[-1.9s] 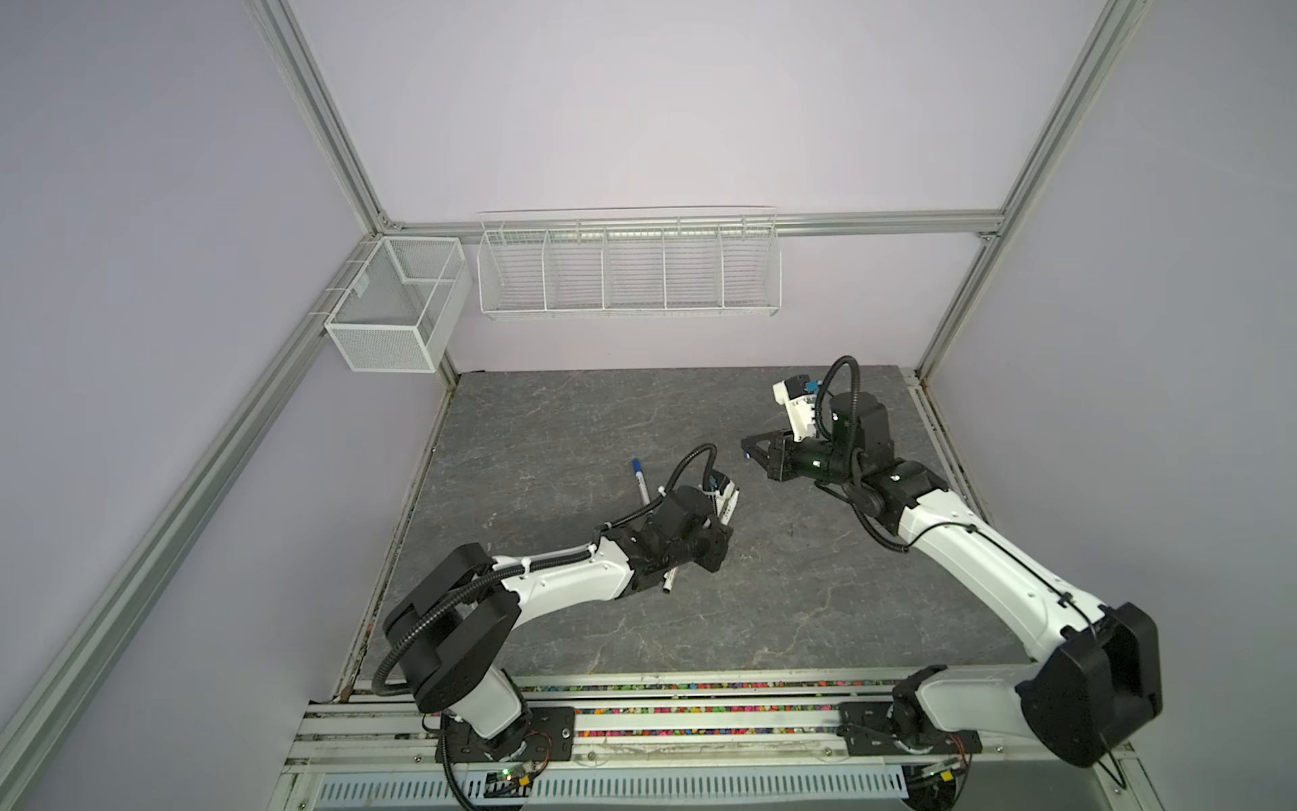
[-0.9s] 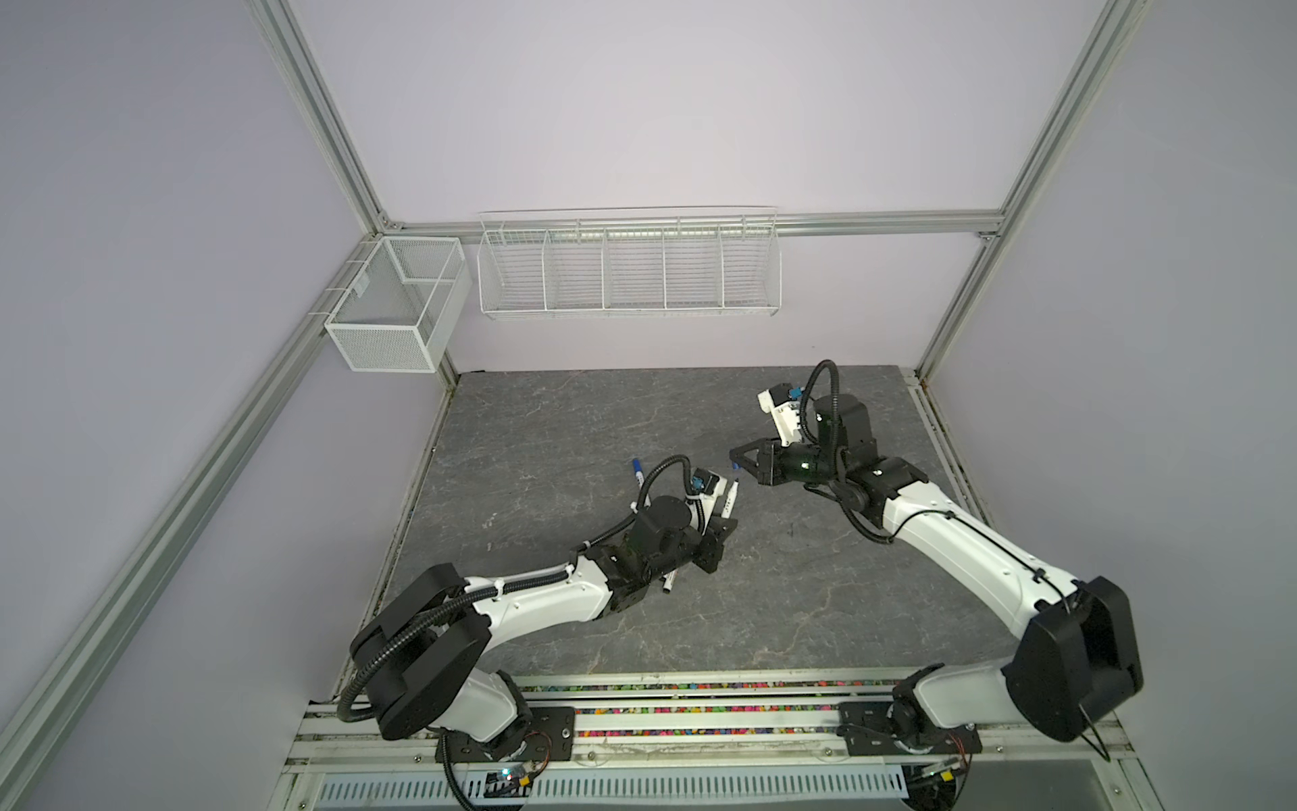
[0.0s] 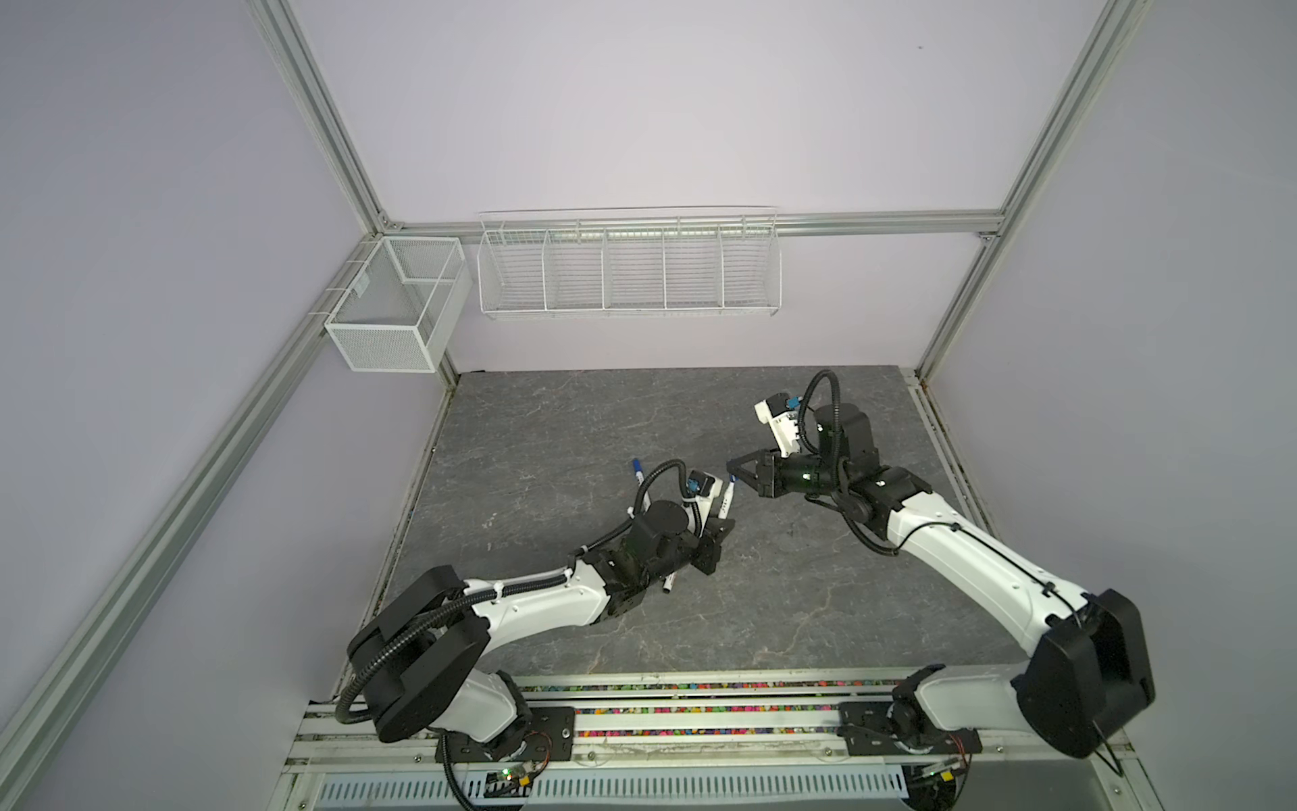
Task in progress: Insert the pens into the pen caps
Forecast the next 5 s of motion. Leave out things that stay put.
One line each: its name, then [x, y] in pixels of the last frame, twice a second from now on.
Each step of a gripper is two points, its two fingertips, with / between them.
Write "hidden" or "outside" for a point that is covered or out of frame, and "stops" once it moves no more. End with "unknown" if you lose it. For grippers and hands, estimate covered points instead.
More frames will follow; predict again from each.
white pen with blue tip: [726, 505] [723, 498] [723, 477] [719, 485] [724, 481] [726, 477] [727, 481] [724, 484] [708, 482] stops
blue pen cap: [732, 474] [729, 469] [725, 447] [723, 454] [728, 453] [733, 449] [735, 455] [732, 456] [710, 449] stops
robot's left gripper: [727, 521]/[731, 524] [728, 512]/[732, 515] [731, 480]/[735, 482] [726, 488]/[731, 491] [732, 484]/[736, 487] [736, 477]/[741, 481] [735, 485]/[740, 489] [733, 485]/[738, 488] [711, 480]/[716, 482] [708, 486]/[712, 486] [697, 485]/[701, 486]
robot's right gripper: [728, 466]/[731, 465] [724, 463]/[726, 462] [720, 436]/[723, 435] [719, 449]/[721, 448] [724, 448]/[726, 446] [719, 476]/[733, 463] [724, 449]/[739, 435] [712, 445]/[715, 442] [690, 437]/[692, 435] [686, 441]/[689, 439] [692, 455]/[695, 453]

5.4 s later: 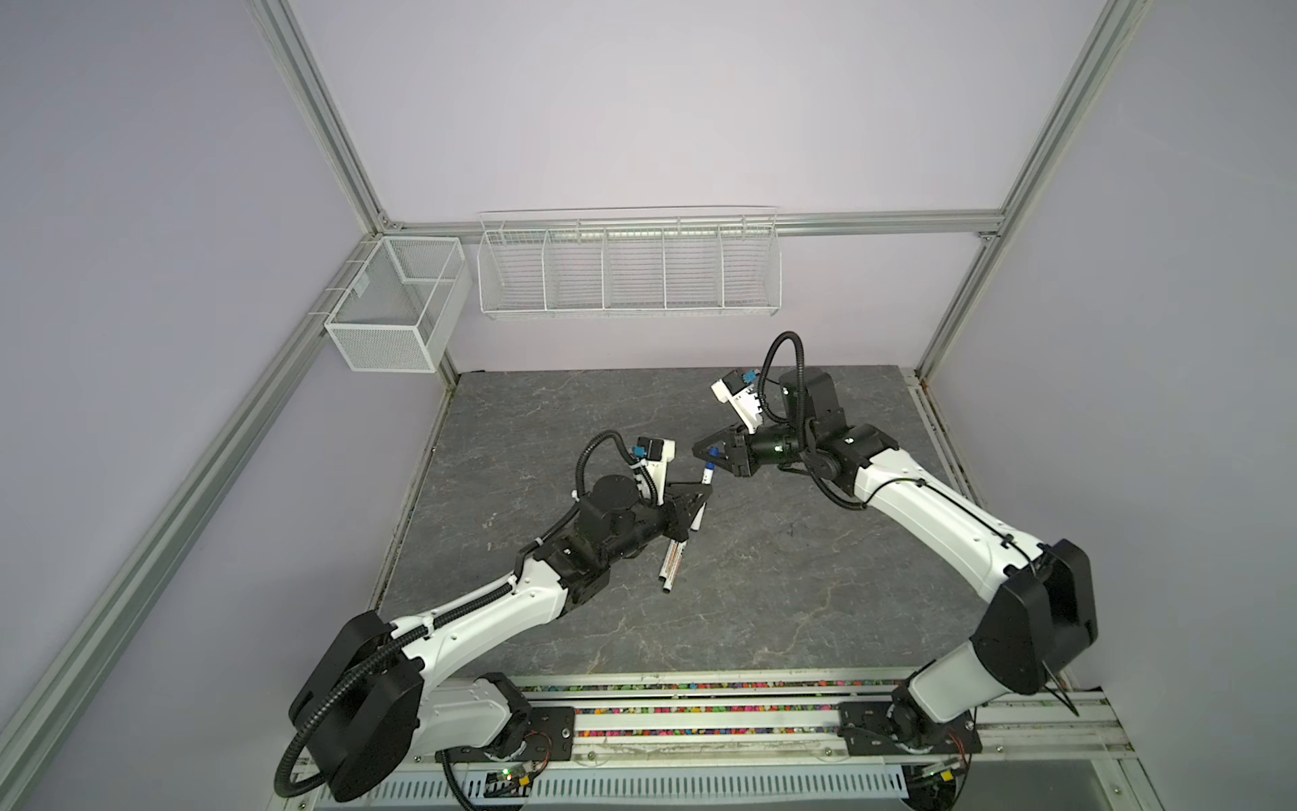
white pen with blue tip: [703, 493] [670, 459] [703, 483] [707, 488] [712, 492] [718, 487] [721, 481] [715, 479] [710, 478] [703, 482] [698, 487]
blue pen cap: [711, 458] [659, 425] [698, 448] [706, 452] [713, 454] [723, 448] [730, 441] [728, 440] [724, 440] [718, 444] [709, 450]
robot's left gripper: [701, 485]/[705, 486] [664, 448]/[668, 448] [702, 475]/[706, 476] [708, 481]/[712, 482] [705, 465]/[725, 471] [715, 487]/[737, 499] [730, 504]/[733, 506] [722, 490]/[727, 492] [713, 488]/[719, 490] [707, 491]/[713, 493] [704, 495]/[710, 498]
robot's right gripper: [694, 454]/[696, 452] [698, 486]/[705, 482] [691, 445]/[704, 437] [688, 444]/[695, 441] [693, 451]/[696, 450] [704, 440]/[707, 439] [711, 434]/[714, 434] [712, 432]/[715, 430] [704, 438]/[707, 435] [700, 444]/[702, 442] [689, 453]/[691, 451]

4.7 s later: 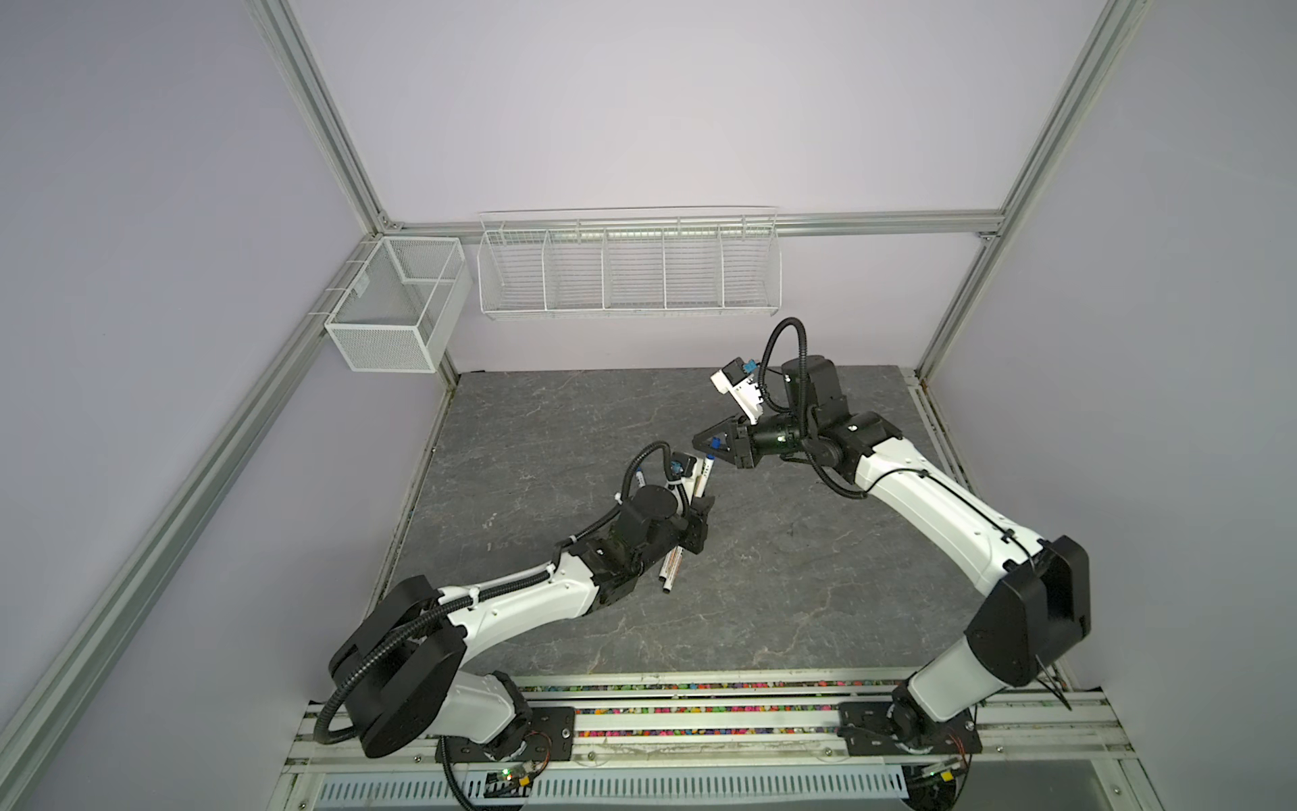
white pen with blue tip: [699, 485] [700, 487] [705, 487] [699, 489] [642, 493] [623, 499] [641, 497] stops
blue pen cap: [715, 446] [715, 450] [722, 452] [711, 455] [642, 466] [617, 476] [635, 474] stops
robot's left gripper: [705, 493]/[711, 496] [704, 494]/[709, 497] [706, 506]/[711, 509] [711, 520]/[716, 523] [636, 514]/[642, 513] [624, 521]/[631, 518] [629, 518]/[642, 513] [632, 531]/[648, 527] [649, 563]/[666, 565] [654, 552]/[670, 556] [661, 559]/[674, 563]
robot's right gripper: [693, 449]/[696, 447] [696, 450]/[699, 449] [697, 453]/[700, 453] [713, 426]/[731, 430] [740, 426]/[763, 431] [743, 437]/[766, 442] [744, 445]/[766, 449] stops

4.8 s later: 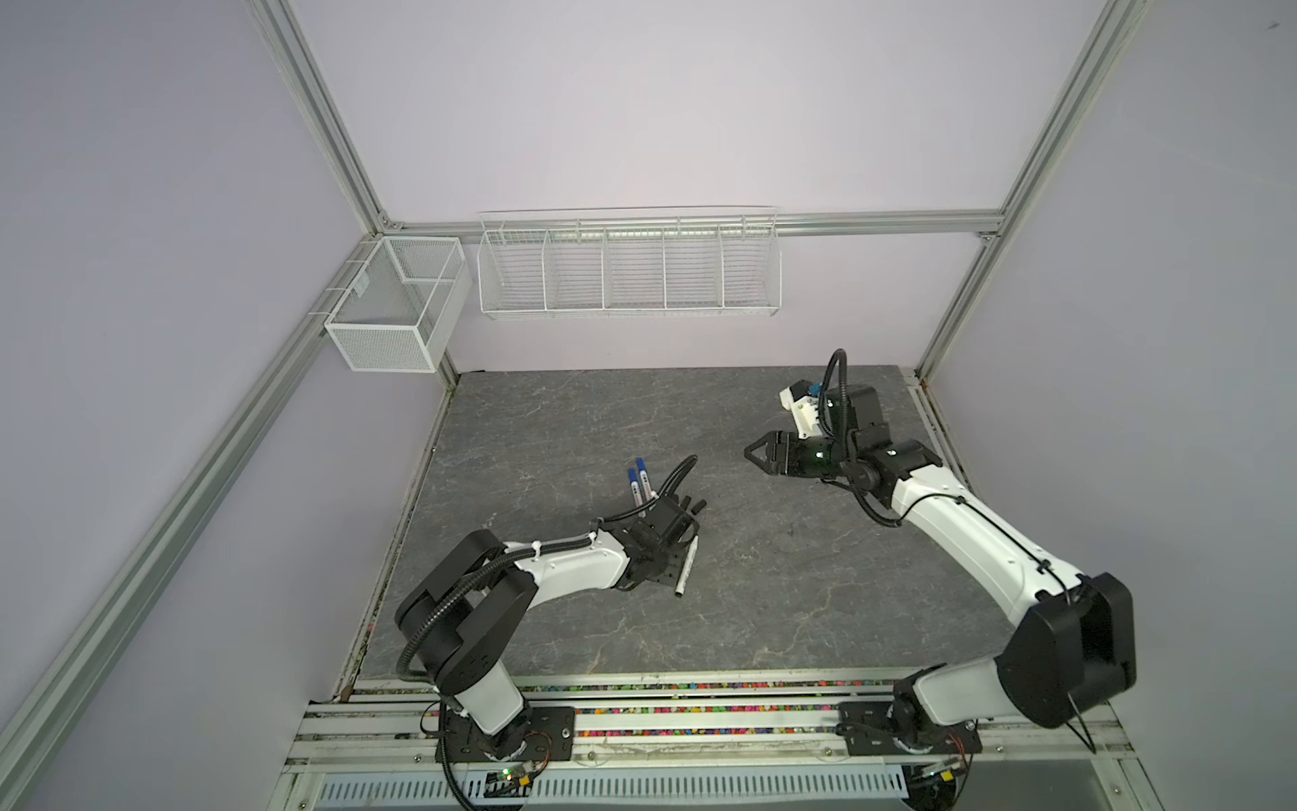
white labelled pen with black tip: hidden hidden [688, 508] [696, 483] [701, 486] [699, 480] [697, 478] [643, 475] [624, 481] [615, 485] [612, 487]
robot's left gripper: [657, 561]/[672, 565] [669, 560]/[672, 561] [687, 515]/[690, 516] [695, 496]/[699, 497] [701, 493]/[705, 494] [702, 492]/[716, 497] [711, 492]/[717, 494] [648, 491]/[654, 490] [630, 497]/[637, 496] [618, 500]/[625, 499] [620, 502]/[626, 501]
robot's right gripper: [746, 451]/[768, 454] [749, 448]/[772, 451] [713, 467]/[734, 464] [694, 469]/[710, 465] [688, 468]/[692, 468] [688, 465]/[691, 465] [690, 466]/[694, 465] [700, 474]/[724, 473] [691, 496]/[718, 496] [694, 506]/[720, 501] [705, 505]/[727, 500]

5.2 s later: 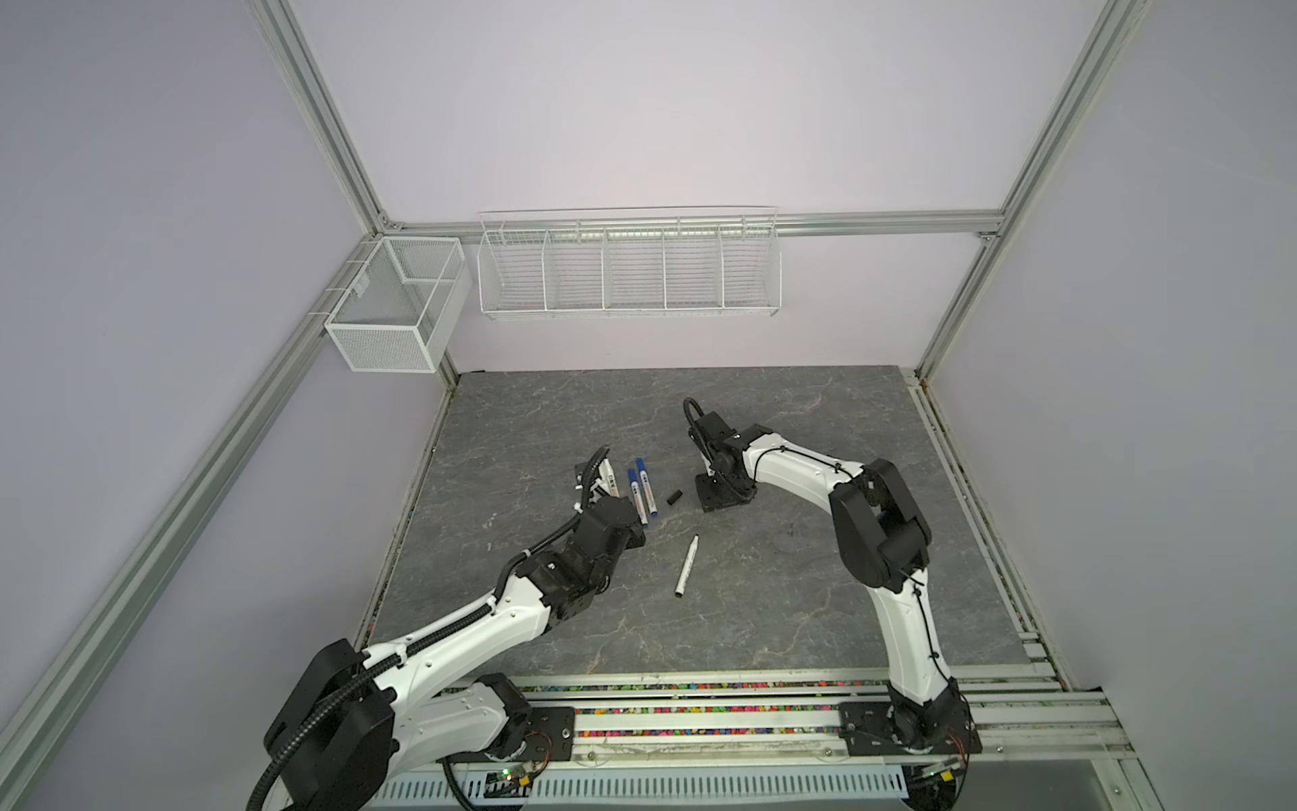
white labelled pen with black tip: [612, 487] [619, 490] [626, 487] [659, 489] [690, 492] [695, 493] stops
black pen cap: [707, 505] [728, 503] [730, 498] [736, 485] [713, 452] stops
black pen cap: [675, 497] [675, 497] [675, 497] [675, 497] hidden hidden [723, 525] [749, 535] [770, 541] [789, 544] [806, 546]
robot's left gripper: [620, 504]/[626, 503] [624, 508]/[630, 507] [632, 507]/[638, 506] [664, 509]/[670, 510] [697, 512]/[703, 515] stops
robot's right gripper: [707, 504]/[729, 500] [728, 504]/[750, 502] [733, 501]/[743, 500] [734, 478]/[738, 478] [707, 444]/[710, 444] [698, 450]/[700, 450] [695, 451]/[698, 450] [695, 449]/[697, 448] [695, 441]/[698, 440] [698, 448]/[701, 447] [702, 456]/[705, 455]

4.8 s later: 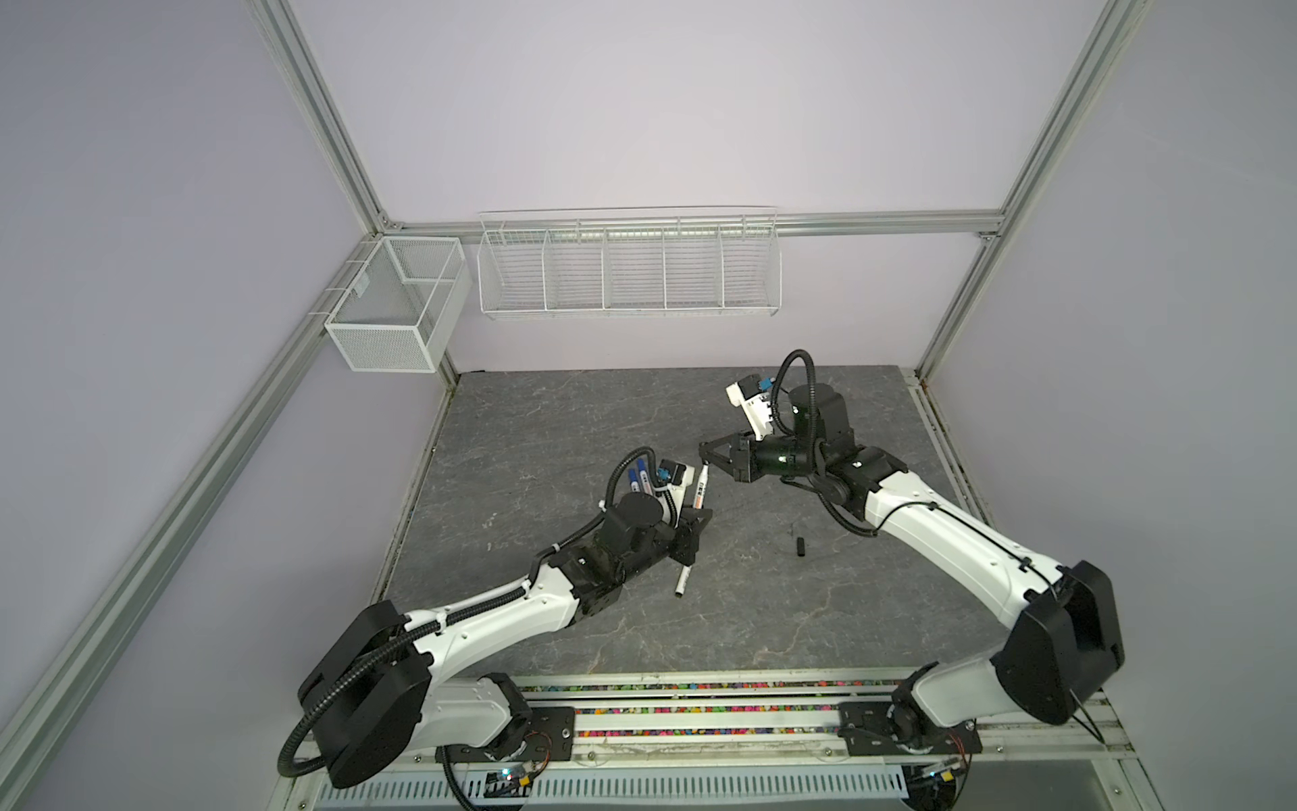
white labelled pen with black tip: [699, 493] [708, 485] [714, 473] [717, 459] [726, 466] [727, 473] [727, 475] [727, 481] [719, 482] [706, 484] [699, 499]
black pen cap: [703, 454] [712, 448] [719, 438] [724, 426] [736, 434] [739, 442] [738, 444] [738, 451] [726, 451] [712, 450] [707, 464]
black pen cap: [801, 545] [813, 547] [826, 547] [836, 547] stops
robot's left gripper: [703, 511]/[709, 513] [712, 503]/[718, 506] [721, 473]/[727, 476] [720, 455]/[726, 458] [734, 472]/[741, 476] [733, 479]/[739, 483] [734, 480]/[740, 484] [735, 484]/[741, 488] [725, 482]/[731, 485] [710, 489]/[716, 492] [702, 500]/[708, 503]
robot's right gripper: [700, 450]/[703, 450] [706, 453]/[709, 452] [717, 432]/[720, 430] [713, 460]/[727, 451] [735, 437]/[755, 425] [721, 428]/[735, 419] [721, 430]/[729, 425] [724, 440]/[728, 438] [708, 439]/[712, 437] [697, 446]/[699, 444] [690, 464]/[693, 462]

